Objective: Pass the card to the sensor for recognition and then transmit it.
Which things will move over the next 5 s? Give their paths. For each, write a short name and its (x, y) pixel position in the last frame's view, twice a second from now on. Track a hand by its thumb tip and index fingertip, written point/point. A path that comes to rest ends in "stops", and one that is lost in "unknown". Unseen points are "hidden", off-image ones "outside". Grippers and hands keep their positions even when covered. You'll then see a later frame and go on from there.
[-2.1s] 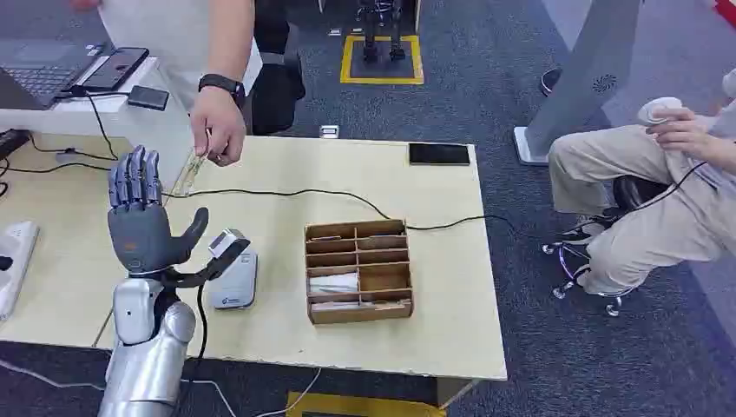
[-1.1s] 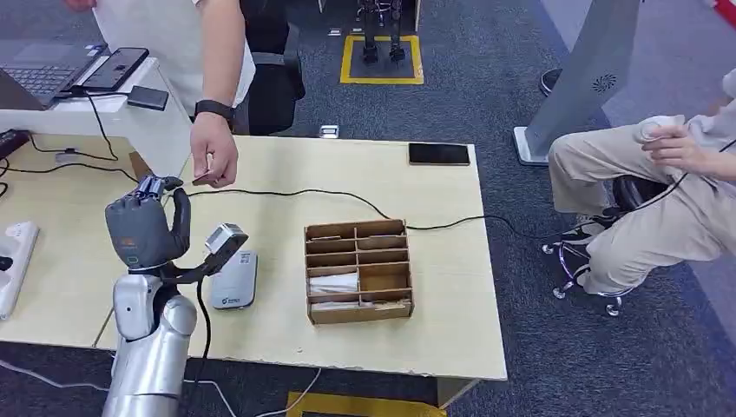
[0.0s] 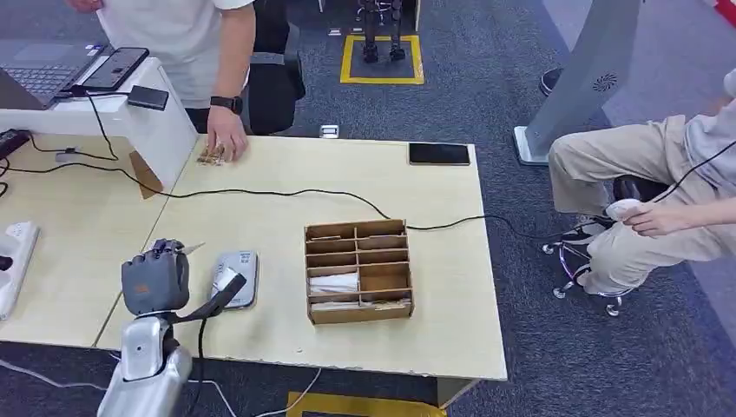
pale yellow printed card: (189, 250) (199, 272) (204, 281) (208, 280) (212, 272) (214, 268) (216, 273) (218, 278) (220, 279) (218, 271) (213, 269)
light gray card reader: (235, 280) (235, 280) (238, 280) (237, 280) (234, 280) (235, 279) (243, 280) (250, 280) (255, 276) stops
white handheld controller: (627, 212) (627, 217) (626, 219) (629, 209) (630, 197) (623, 208) (620, 214) (621, 216) (634, 200) (633, 197) (642, 179)
gray five-fingered robot hand: (183, 255)/(177, 244) (193, 276)/(187, 265) (200, 286)/(196, 277) (205, 286)/(200, 278) (207, 276)/(202, 267) (208, 272)/(205, 264) (212, 279)/(208, 271) (215, 285)/(212, 277) (217, 286)/(214, 277) (214, 275)/(209, 264) (212, 272)/(205, 262)
standing person's right-side hand with watch: (210, 151)/(227, 160) (200, 142)/(210, 155) (223, 170)/(236, 181) (223, 256)/(247, 259) (218, 262)/(242, 266) (218, 254)/(250, 257) (228, 254)/(257, 255) (238, 253)/(262, 253) (245, 249)/(259, 256) (223, 237)/(243, 256) (219, 249)/(232, 263)
standing person's left-side hand: (100, 6)/(85, 12) (102, 7)/(92, 14) (94, 23)/(97, 31) (116, 40)/(112, 44) (113, 42)/(108, 46) (118, 43)/(113, 48) (122, 44)/(116, 49) stops
seated person's hand: (628, 211)/(623, 221) (628, 217)/(623, 228) (628, 220)/(622, 229) (628, 209)/(623, 220) (632, 197)/(624, 207) (626, 207)/(619, 216) (623, 213)/(617, 223) (623, 215)/(617, 225) (635, 201)/(628, 211) (633, 198)/(627, 207) (640, 178)/(630, 186)

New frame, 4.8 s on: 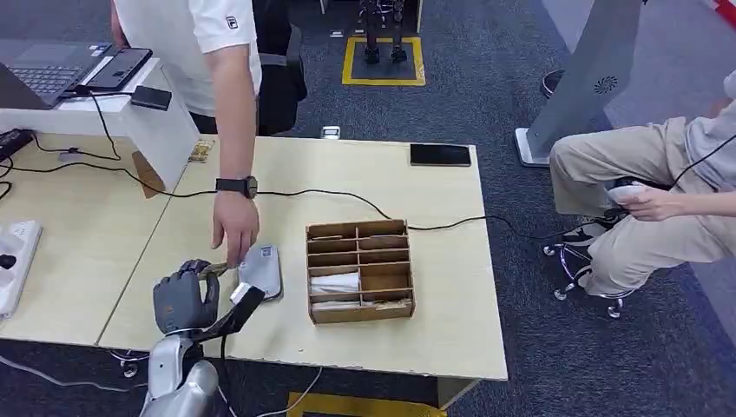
pale yellow printed card: (214, 271) (212, 266) (224, 229) (234, 176) (236, 155) stops
gold printed card: (201, 151) (201, 150) (200, 150) (200, 150) (200, 150) (200, 150) (200, 150) (200, 150) (202, 146) (253, 188) (330, 293)
white handheld controller: (630, 197) (659, 151) (679, 153) (676, 164) (675, 183) (685, 199) (664, 157) (660, 154) (700, 160) hidden hidden
gray five-fingered robot hand: (212, 274)/(206, 264) (212, 270)/(205, 260) (228, 242)/(203, 219) (246, 263)/(195, 221) (266, 291)/(206, 240) (261, 314)/(198, 271) (287, 334)/(236, 280) (308, 312)/(259, 255) (285, 299)/(225, 246) (263, 290)/(187, 238) (261, 295)/(174, 226)
standing person's right-side hand with watch: (215, 247)/(231, 266) (225, 252)/(232, 258) (236, 212)/(242, 219) (242, 162)/(250, 169) (243, 141)/(252, 150) (243, 136)/(251, 146) (247, 126)/(255, 134) (193, 144)/(200, 153) (193, 139)/(201, 147) (252, 182)/(254, 190) (327, 299)/(344, 302)
seated person's hand: (631, 197)/(623, 206) (652, 150)/(639, 155) (672, 151)/(660, 157) (669, 162)/(658, 169) (670, 182)/(660, 189) (681, 197)/(670, 205) (655, 153)/(642, 160) (652, 146)/(637, 157) (696, 158)/(680, 166) outside outside

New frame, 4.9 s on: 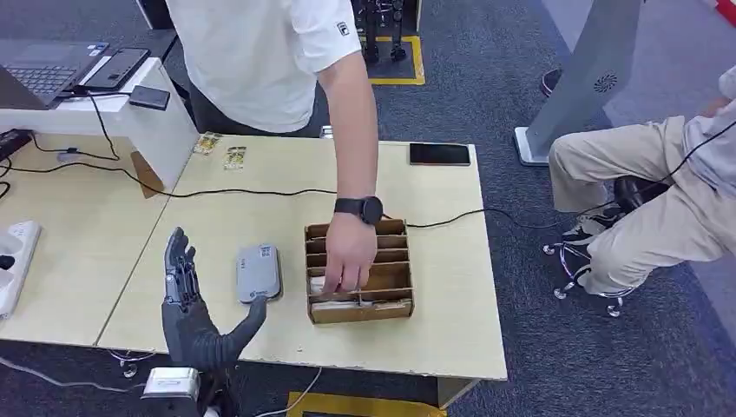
white handheld controller: hidden hidden hidden (726, 98) (698, 111) (662, 127) (690, 125) (713, 122) (717, 116) (701, 115) (686, 123)
gray five-fingered robot hand: (262, 295)/(179, 228) (254, 295)/(154, 219) (225, 288)/(91, 213) (296, 293)/(173, 218) (309, 286)/(221, 217) (307, 275)/(260, 215) (299, 273)/(238, 217) (296, 278)/(226, 222) (315, 307)/(263, 241) (334, 332)/(325, 274) (327, 328)/(345, 280)
standing person's right-side hand with watch: (329, 290)/(346, 291) (321, 336)/(337, 346) (314, 223)/(327, 222) (250, 244)/(259, 252) (247, 210)/(255, 219) (259, 162)/(268, 170) (258, 118)/(267, 126) (259, 77)/(267, 86) (264, 58)/(270, 66) (260, 53)/(267, 62) (262, 72)/(270, 81)
standing person's left-side hand: outside outside outside outside outside outside outside (105, 44)/(96, 49) (125, 47)/(113, 53) (127, 47)/(113, 53) (117, 48)/(107, 54)
seated person's hand: outside outside outside (722, 99)/(707, 101) (694, 110)/(681, 117) (658, 124)/(649, 137) (685, 121)/(673, 132) (708, 117)/(694, 127) (710, 111)/(697, 120) (696, 109)/(682, 116) (680, 117)/(669, 126)

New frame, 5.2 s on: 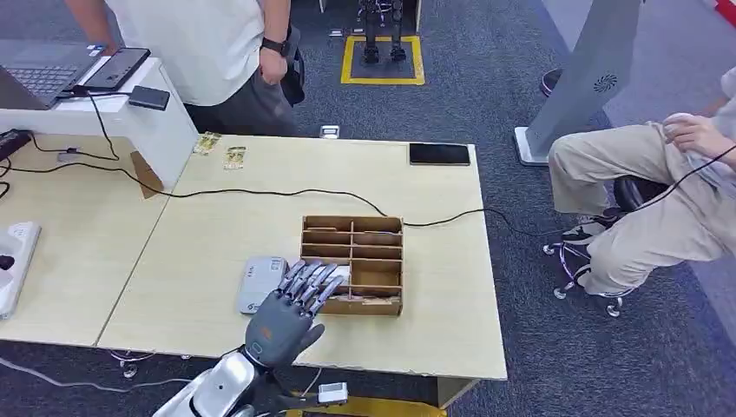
gold printed card: (328, 297) (328, 297) (328, 297) (328, 297) (328, 297) (328, 297) (328, 302) (333, 308) (324, 288) (307, 230) (290, 164)
white handheld controller: (682, 124) (682, 124) (683, 124) (687, 122) (684, 124) (678, 126) (676, 127) (704, 99) (716, 68) (686, 55) (647, 45)
gray five-fingered robot hand: (322, 326)/(342, 278) (311, 319)/(332, 265) (307, 316)/(328, 262) (306, 319)/(329, 263) (306, 321)/(330, 265) (312, 312)/(323, 290) (318, 308)/(325, 297) (322, 311)/(327, 301) (315, 290)/(319, 280) (300, 233)/(298, 222) (284, 170)/(273, 157)
standing person's right-side hand with watch: (261, 74)/(269, 83) (259, 75)/(267, 85) (260, 74)/(268, 84) (261, 73)/(269, 82) (263, 73)/(271, 82) (265, 73)/(273, 82) (268, 73)/(275, 83) (269, 70)/(276, 78) (274, 84)/(282, 88) (284, 110)/(293, 114) (296, 138)/(305, 144)
seated person's hand: (677, 119)/(666, 128) (677, 119)/(667, 129) (679, 119)/(668, 129) (682, 116)/(671, 124) (679, 118)/(669, 127) (673, 121)/(663, 131) (672, 121)/(660, 131) (698, 93)/(686, 105) (710, 64)/(697, 77) (688, 48)/(667, 61) (659, 35)/(628, 48)

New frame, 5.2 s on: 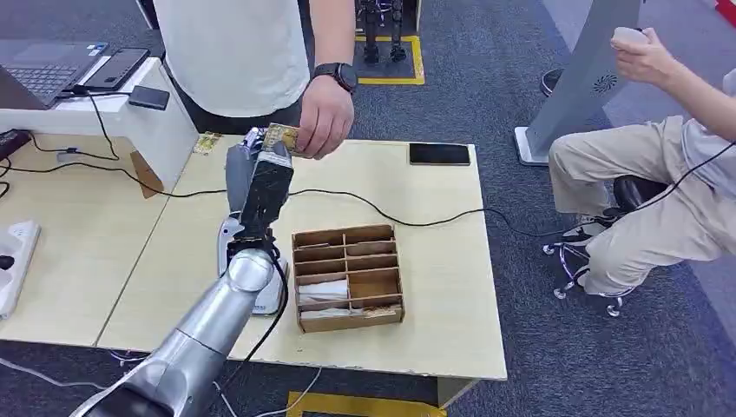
pale yellow printed card: hidden hidden (236, 157) (236, 157) (236, 157) (234, 160) (232, 162) (233, 114) hidden hidden hidden
gold printed card: (283, 138) (267, 134) (215, 138) (221, 141) (228, 144) (231, 156) (232, 162) (233, 114) hidden hidden hidden
gold printed card: (207, 143) (207, 143) (207, 143) (217, 143) (228, 144) (231, 156) (232, 162) (233, 114) hidden hidden hidden
white handheld controller: (631, 41) (664, 55) (705, 78) hidden hidden hidden hidden hidden hidden hidden hidden
gray five-fingered robot hand: (277, 144)/(263, 131) (296, 162)/(264, 128) (307, 190)/(245, 142) (309, 219)/(250, 168) (312, 249)/(255, 195) (307, 258)/(250, 203) (297, 265)/(238, 213) (274, 244)/(218, 201) (267, 234)/(219, 180) (263, 228)/(226, 159) (258, 225)/(223, 148)
standing person's right-side hand with watch: (300, 149)/(309, 155) (276, 134)/(287, 143) (220, 124)/(231, 138) (221, 130)/(233, 138) (223, 135)/(236, 138) (226, 148)/(241, 158) (225, 155)/(245, 164) (224, 116)/(239, 123) outside outside outside
standing person's left-side hand: outside outside outside outside outside outside outside (67, 35)/(55, 40) (62, 23)/(50, 27) (55, 8)/(44, 11) (55, 2)/(43, 5)
seated person's hand: (647, 30)/(612, 43) (679, 45)/(645, 55) (715, 71)/(687, 77) (723, 85)/(704, 93) (731, 98)/(722, 108) outside (734, 108)/(726, 116) outside outside outside outside

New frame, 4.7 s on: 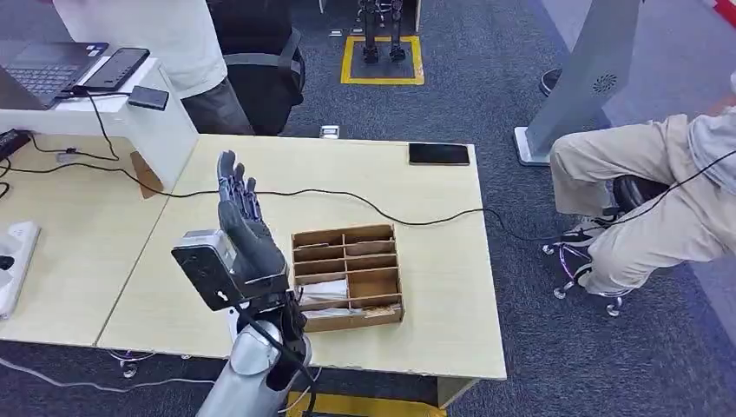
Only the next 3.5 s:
gray five-fingered robot hand: (262, 226)/(229, 151) (256, 224)/(220, 146) (250, 222)/(211, 140) (249, 226)/(206, 155) (251, 235)/(203, 184) (254, 244)/(201, 212) (225, 255)/(156, 233) (197, 266)/(111, 253)
seated person's hand: outside outside (726, 63)/(715, 78) (723, 81)/(711, 94) (719, 109)/(705, 121) (715, 138)/(698, 147) (723, 148)/(710, 157) (731, 157)/(722, 166)

